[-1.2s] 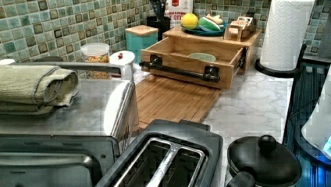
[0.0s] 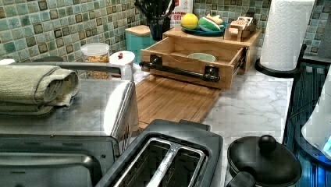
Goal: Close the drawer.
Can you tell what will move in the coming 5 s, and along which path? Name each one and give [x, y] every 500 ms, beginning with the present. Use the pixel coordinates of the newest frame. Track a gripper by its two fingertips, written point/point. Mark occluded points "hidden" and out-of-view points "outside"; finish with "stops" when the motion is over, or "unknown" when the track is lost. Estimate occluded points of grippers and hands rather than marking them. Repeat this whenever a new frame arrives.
wooden drawer with black handle: [192, 63] [192, 63] [192, 63] [192, 63] [192, 63] [192, 63] [194, 61] [195, 60] [199, 56] [205, 51] [207, 50]
black robot gripper: [156, 40]/[159, 40] [157, 54]/[160, 54] [156, 59]/[159, 59] [157, 67]/[160, 67] [162, 82]/[165, 82] [170, 90]/[173, 90] [174, 85]/[177, 85] [178, 79]/[181, 79] [183, 72]/[186, 72] [191, 64]/[194, 64] [193, 62]/[197, 62]

